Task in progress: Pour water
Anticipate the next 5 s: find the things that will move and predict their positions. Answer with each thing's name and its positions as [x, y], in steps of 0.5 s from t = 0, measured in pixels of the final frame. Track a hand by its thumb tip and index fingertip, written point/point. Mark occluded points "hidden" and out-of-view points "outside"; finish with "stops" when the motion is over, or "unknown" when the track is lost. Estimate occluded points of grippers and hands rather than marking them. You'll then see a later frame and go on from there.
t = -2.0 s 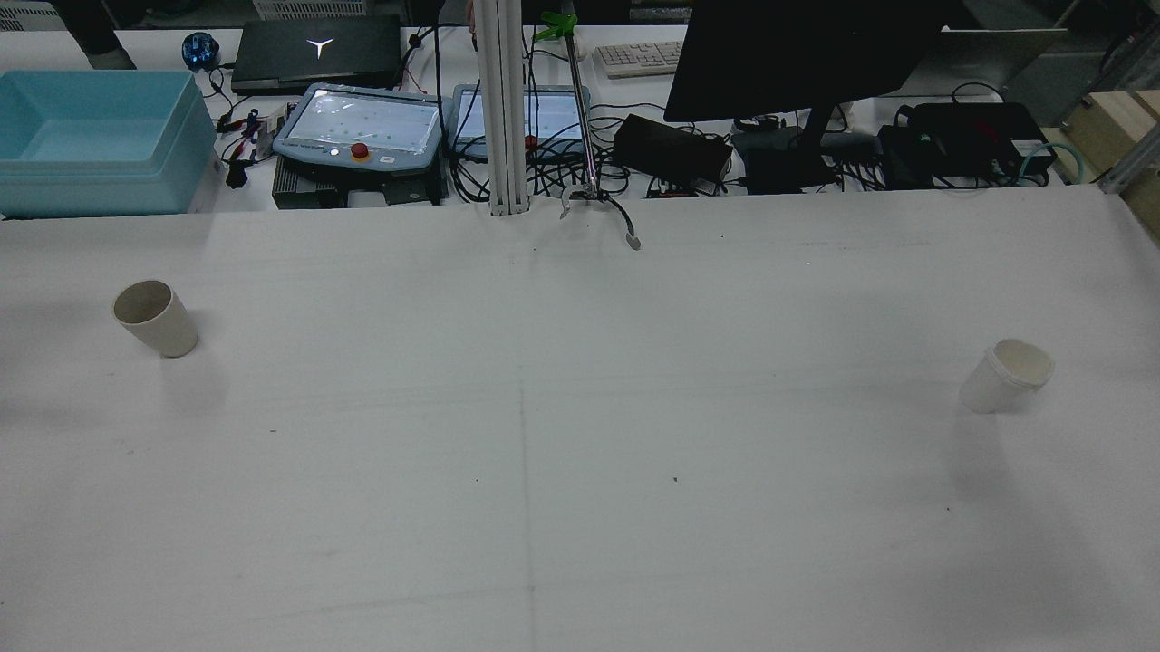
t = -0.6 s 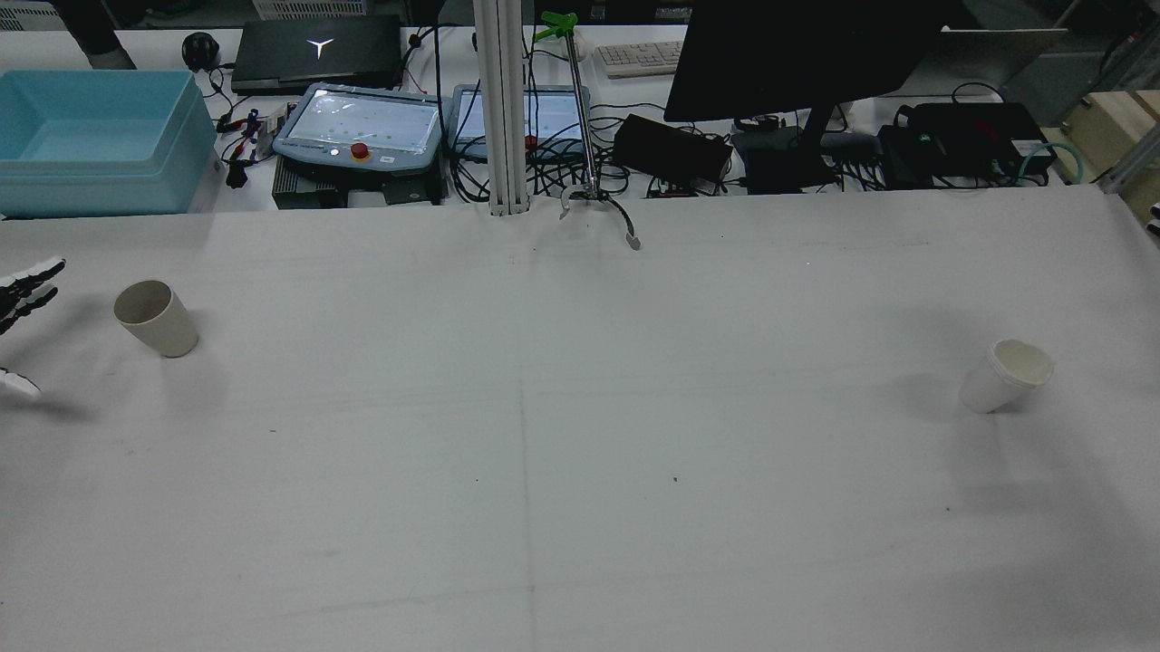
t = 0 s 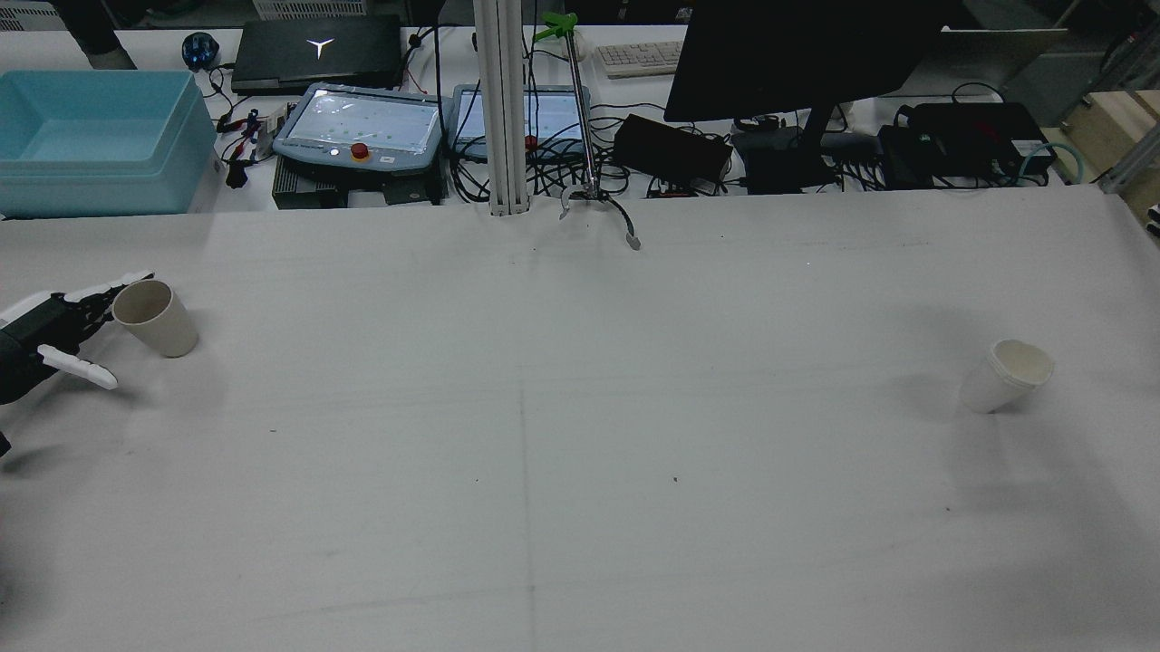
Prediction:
white paper cup: [158, 319] [160, 317] [165, 313] [165, 312] [160, 302] [146, 297] [143, 293] [135, 297] [124, 304] [112, 310] [130, 298]
white paper cup: [1006, 377] [1006, 377] [1006, 377] [1006, 377] [1006, 377] [1006, 377] [1006, 377] [1004, 375] [997, 369] [990, 364] [998, 332]
left robot hand: [114, 384]/[152, 273] [167, 390]/[189, 277] [182, 364]/[195, 279] [189, 348]/[186, 279] [189, 327]/[182, 271] [178, 324]/[172, 268] [176, 320]/[169, 264] [168, 325]/[161, 268] [157, 331]/[149, 274] [146, 337]/[137, 279] [164, 324]/[155, 265]
right robot hand: outside outside outside outside outside [1107, 345]/[1093, 263] [1069, 388]/[1045, 295] [1058, 415]/[1017, 313] [1038, 409]/[989, 327] [1017, 404]/[962, 340] [1015, 374]/[957, 312]

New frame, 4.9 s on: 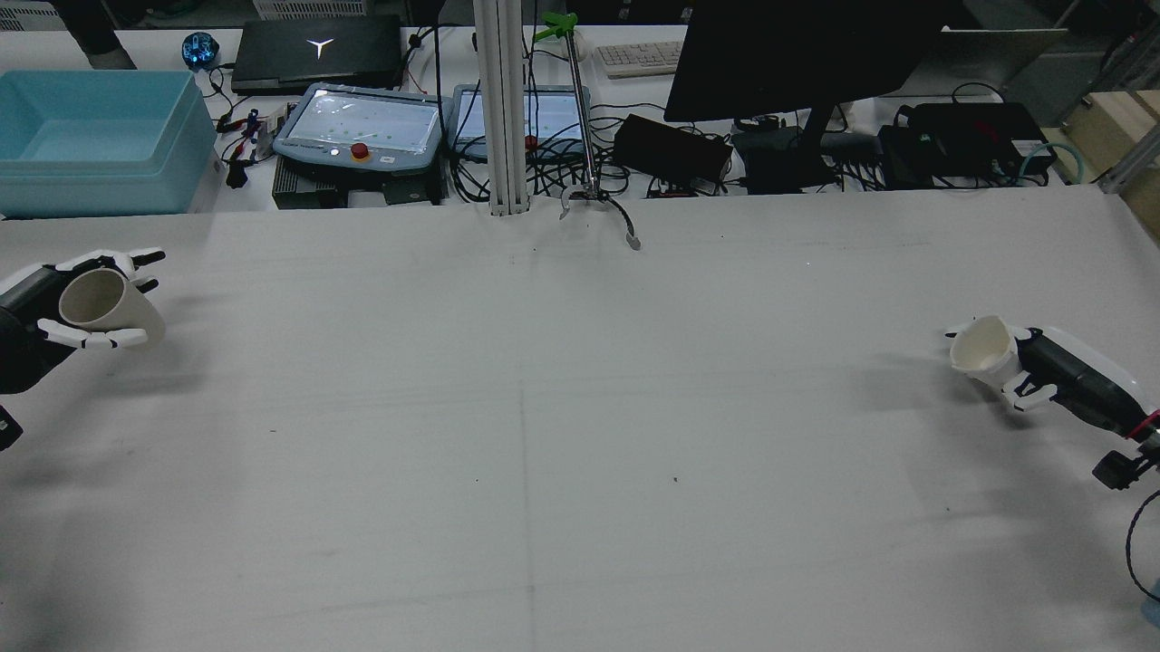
white paper cup: [112, 310] [185, 267] [361, 280] [435, 294] [509, 308] [540, 302] [559, 289] [552, 285] [433, 288] [275, 296] [206, 312]
white paper cup: [988, 353] [1026, 266] [1043, 129] [924, 100] [805, 70] [710, 137] [661, 195] [677, 177] [862, 135] [1028, 174] [1089, 201]
left robot hand: [147, 335]/[138, 277] [219, 296]/[211, 235] [391, 315]/[392, 256] [465, 329]/[466, 267] [539, 344]/[541, 278] [572, 338]/[574, 267] [591, 325]/[594, 249] [584, 321]/[588, 245] [462, 324]/[469, 251] [304, 331]/[308, 257] [235, 346]/[238, 275]
right robot hand: [1008, 393]/[950, 333] [1036, 317]/[978, 246] [1048, 187]/[991, 114] [939, 155]/[897, 71] [830, 123]/[802, 28] [746, 180]/[699, 95] [701, 230]/[645, 155] [715, 219]/[666, 136] [872, 193]/[858, 105] [1023, 225]/[990, 152] [1082, 248]/[1048, 183]

